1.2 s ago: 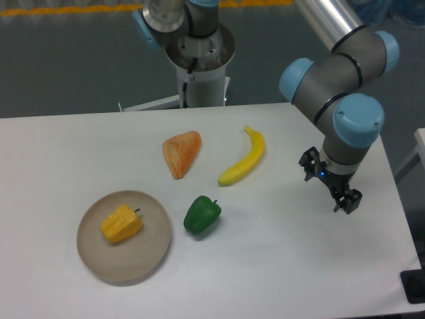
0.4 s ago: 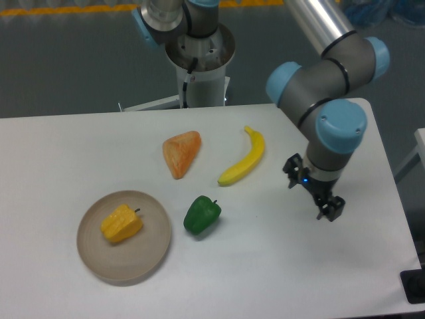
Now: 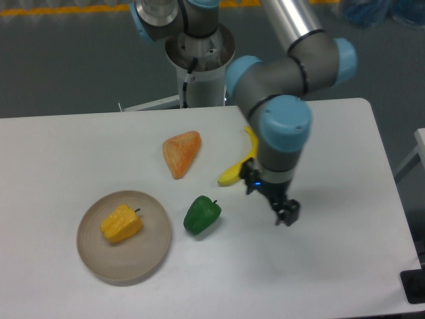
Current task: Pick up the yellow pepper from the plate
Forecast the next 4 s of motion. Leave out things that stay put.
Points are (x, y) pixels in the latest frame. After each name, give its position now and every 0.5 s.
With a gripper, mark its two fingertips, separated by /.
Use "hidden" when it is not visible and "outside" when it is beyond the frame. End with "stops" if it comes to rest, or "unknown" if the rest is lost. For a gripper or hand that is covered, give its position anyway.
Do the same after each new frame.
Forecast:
yellow bell pepper: (122, 223) (122, 223) (122, 223) (122, 223) (121, 224) (118, 223) (138, 218) (195, 208) (275, 190)
gripper: (275, 221)/(248, 193) (206, 228)/(178, 202) (146, 227)/(121, 202) (133, 230)/(109, 206) (134, 232)/(111, 208) (122, 226)/(119, 222) (135, 218)/(131, 215) (200, 212)/(196, 209) (277, 189)/(272, 186)

